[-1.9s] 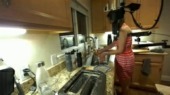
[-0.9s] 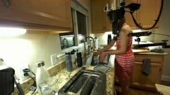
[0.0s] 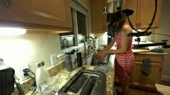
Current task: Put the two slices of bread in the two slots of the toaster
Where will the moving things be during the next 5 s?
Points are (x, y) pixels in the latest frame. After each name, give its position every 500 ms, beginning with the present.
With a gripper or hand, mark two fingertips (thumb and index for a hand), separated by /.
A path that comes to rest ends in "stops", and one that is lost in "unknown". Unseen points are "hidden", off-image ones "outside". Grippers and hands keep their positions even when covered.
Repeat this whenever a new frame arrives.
clear food container: (98, 59) (98, 58) (98, 58) (98, 58) (99, 59) (99, 59) (100, 60) (99, 59) (96, 56) (97, 57) (98, 58)
human hand on the left: (96, 54)/(94, 56) (95, 54)/(94, 56) (95, 54)/(94, 56) (96, 54)/(95, 56) (96, 55)/(95, 57) (97, 55)/(96, 57) (98, 56)/(96, 58) (96, 55)/(95, 57) (95, 51)/(93, 53) (94, 51)/(92, 52) (101, 52)/(100, 54)
human hand on the right: (98, 55)/(100, 59) (98, 55)/(100, 59) (98, 55)/(99, 59) (98, 55)/(99, 59) (98, 55)/(99, 59) (99, 55)/(99, 59) (99, 55)/(99, 59) (98, 55)/(99, 58) (96, 52)/(96, 56) (94, 53)/(93, 56) (101, 58)/(101, 63)
gripper: (112, 38)/(110, 41) (110, 41)/(108, 44) (109, 44)/(107, 47) (108, 44)/(106, 47) (106, 44)/(104, 47) (104, 47)/(102, 50) (103, 49)/(100, 52) (100, 52)/(98, 56) (96, 57)/(93, 60) (90, 59)/(87, 64) (88, 61)/(86, 65)

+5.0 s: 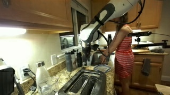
human hand on the left: (101, 52)/(100, 54) (101, 51)/(99, 53) (102, 52)/(100, 54) (103, 55)/(102, 57) (105, 55)/(104, 56) (114, 50)/(115, 50) (123, 49)/(123, 49) outside outside outside outside
gripper: (88, 61)/(86, 65) (91, 62)/(89, 66) (91, 63)/(89, 67) (90, 65)/(88, 69) (90, 65)/(88, 69) (90, 65)/(87, 69) (90, 66)/(87, 70) (90, 67)/(87, 71) (89, 69)/(87, 73) (88, 71)/(87, 73) (87, 72)/(87, 73)

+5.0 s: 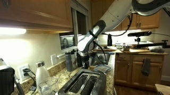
slice of bread with holes: (90, 68) (89, 68) (89, 68) (84, 69) (84, 69) (83, 68) (82, 67) (82, 63) (83, 60) (81, 58) (79, 56)
gripper: (87, 72)/(87, 73) (87, 71)/(86, 72) (86, 71)/(86, 71) (83, 70)/(83, 71) (83, 69)/(82, 70) (82, 67)/(81, 68) (80, 65)/(80, 65) (81, 62)/(80, 63) (82, 58)/(82, 58) (81, 55)/(81, 56) (78, 54)/(78, 55)

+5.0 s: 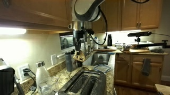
slice of bread with holes: (79, 56) (78, 55) (82, 54) (88, 52) (92, 56) (95, 63) (97, 69) (97, 73) (95, 74) (93, 75) (89, 86)
gripper: (78, 54)/(78, 55) (76, 53)/(76, 54) (80, 52)/(81, 53) (88, 49)/(89, 49) (90, 55)/(92, 55) (93, 61)/(95, 61) (94, 68)/(96, 67) (94, 71)/(97, 71) (93, 72)/(96, 72) (90, 73)/(92, 73) (89, 76)/(92, 76)

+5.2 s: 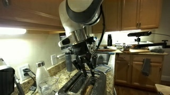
gripper: (86, 76)/(93, 76) (78, 68)/(90, 68) (77, 60)/(85, 63) (80, 56)/(85, 60) (84, 57)/(85, 61) (86, 58)/(86, 63) (88, 59)/(87, 63) (86, 59)/(85, 62) (86, 60)/(84, 64) (86, 64)/(84, 67) (86, 66)/(85, 69)

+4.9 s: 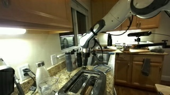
slice of bread: (89, 69) (89, 69) (89, 69) (89, 69) (89, 69) (89, 69) (88, 69) (85, 69) (82, 67) (79, 64) (77, 61)
gripper: (86, 66)/(85, 69) (86, 66)/(85, 69) (86, 67)/(86, 70) (86, 68)/(85, 71) (86, 69)/(85, 72) (86, 70)/(86, 71) (86, 70)/(86, 71) (83, 68)/(83, 68) (81, 65)/(81, 65) (78, 60)/(78, 60) (76, 57)/(76, 58)

